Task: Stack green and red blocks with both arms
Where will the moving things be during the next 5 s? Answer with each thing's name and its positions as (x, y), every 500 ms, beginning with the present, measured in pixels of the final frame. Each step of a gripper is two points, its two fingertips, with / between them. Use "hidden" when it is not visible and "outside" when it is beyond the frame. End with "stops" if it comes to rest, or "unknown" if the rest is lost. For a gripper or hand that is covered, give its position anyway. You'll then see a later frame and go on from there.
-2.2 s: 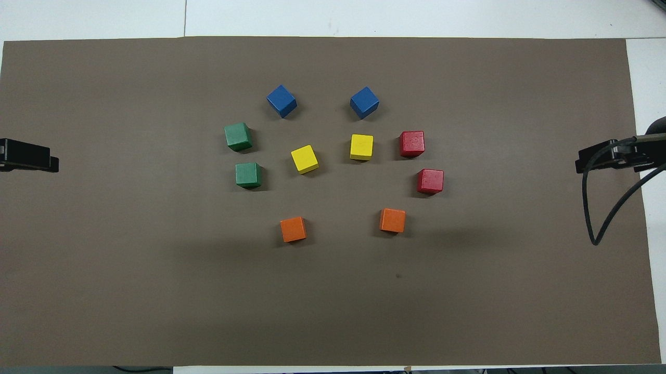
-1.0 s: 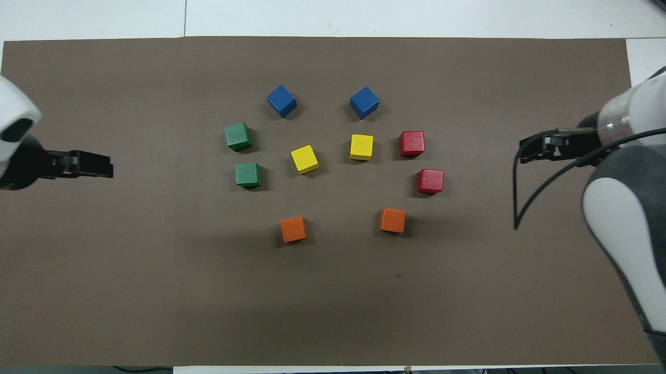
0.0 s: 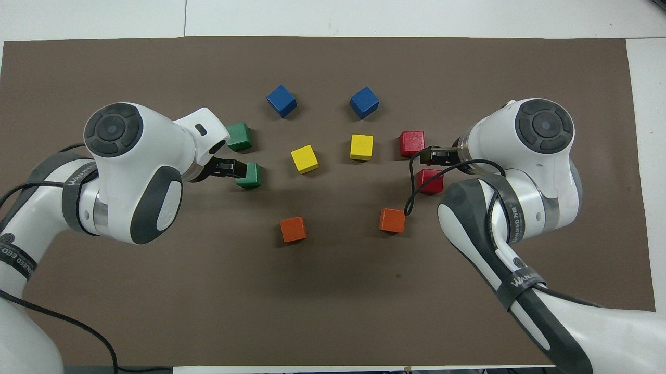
green block: (248, 175) (248, 175) (248, 175) (248, 175) (232, 169) (155, 180) (78, 192) stops
red block: (431, 181) (431, 181) (431, 181) (429, 180) (429, 179) (478, 168) (527, 157) (522, 161) stops
robot's left gripper: (237, 171)/(197, 168) (257, 172)/(219, 170) (267, 175)/(231, 174) (267, 175)/(238, 174) (243, 166)/(222, 166) (119, 166)/(96, 167) (89, 191)/(68, 192) (97, 192)/(76, 193) (98, 192)/(67, 191) (106, 148)/(66, 147) (226, 128)/(187, 136)
robot's right gripper: (469, 162)/(429, 159) (458, 169)/(420, 164) (457, 176)/(419, 172) (450, 179)/(413, 175) (437, 180)/(417, 177) (513, 144)/(491, 146) (537, 153)/(515, 156) (532, 158)/(511, 161) (530, 158)/(510, 162) (528, 161)/(507, 164) (537, 159)/(503, 164)

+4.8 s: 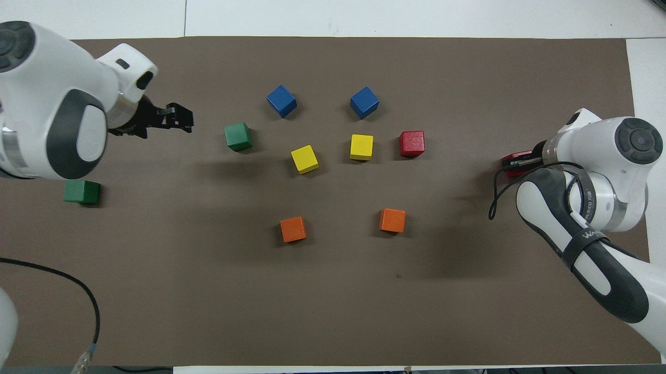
green block: (238, 137) (238, 137) (238, 137) (237, 137) (222, 136) (142, 133) (52, 164) (58, 182) (58, 189) stops
red block: (412, 143) (412, 143) (412, 143) (412, 143) (412, 143) (412, 143) (412, 143) (412, 143) (412, 143) (412, 143) (424, 136)
robot's left gripper: (184, 127)/(143, 132) (250, 126)/(213, 133) (251, 126)/(216, 133) (252, 130)/(221, 139) (241, 130)/(221, 135) (153, 124)/(130, 129) (61, 162)/(38, 161) (71, 181)/(49, 179) (72, 190)/(50, 188) stops
robot's right gripper: (528, 161)/(507, 164) (552, 152)/(513, 158) (534, 123)/(487, 125) (465, 115)/(421, 113) (447, 118)/(408, 115) (440, 134)/(402, 132) (437, 141)/(400, 141) (438, 140)/(401, 140) (433, 134)/(397, 134) (427, 132)/(391, 131) (425, 133)/(404, 132)

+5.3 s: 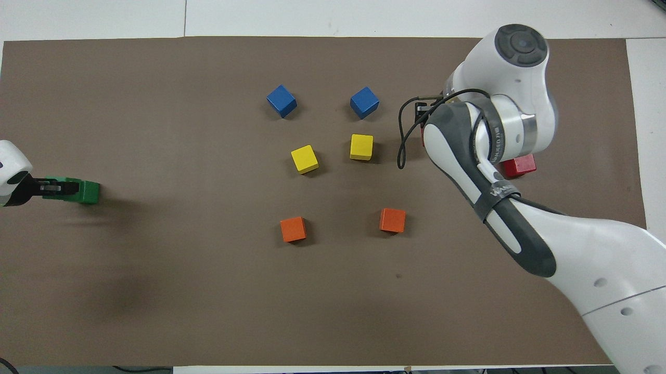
red block: (434, 131) (521, 141) (554, 160) (547, 160) (538, 160) (534, 160) stops
robot's left gripper: (73, 186)/(51, 185) (72, 184)/(50, 183) (78, 182)/(56, 181) (79, 183)/(57, 181) (91, 190)/(61, 188) (87, 188)/(50, 185) (54, 170)/(13, 166) (26, 175)/outside (14, 175)/outside (29, 170)/outside (41, 170)/outside
robot's right gripper: (448, 122)/(426, 121) (544, 128)/(518, 130) (565, 148)/(540, 150) (560, 146)/(536, 148) (547, 143)/(524, 146) (546, 141)/(523, 145) (541, 143)/(518, 147) (539, 147)/(517, 151) stops

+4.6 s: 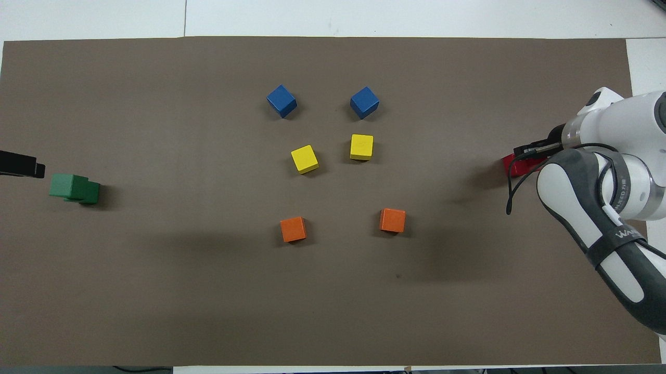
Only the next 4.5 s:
robot's left gripper: (36, 171)/outside (41, 171)/outside (43, 171)/outside (50, 170)/outside (48, 169)/outside (51, 167)/outside (49, 164)/outside (45, 166)/outside stops
robot's right gripper: (539, 149)/(517, 153) (539, 149)/(517, 153) (541, 148)/(516, 153) (550, 146)/(513, 153) (570, 149)/(527, 153) (612, 174)/(560, 179) (622, 153)/(569, 157) (622, 150)/(568, 155) (635, 149)/(579, 154) (638, 152)/(582, 155)

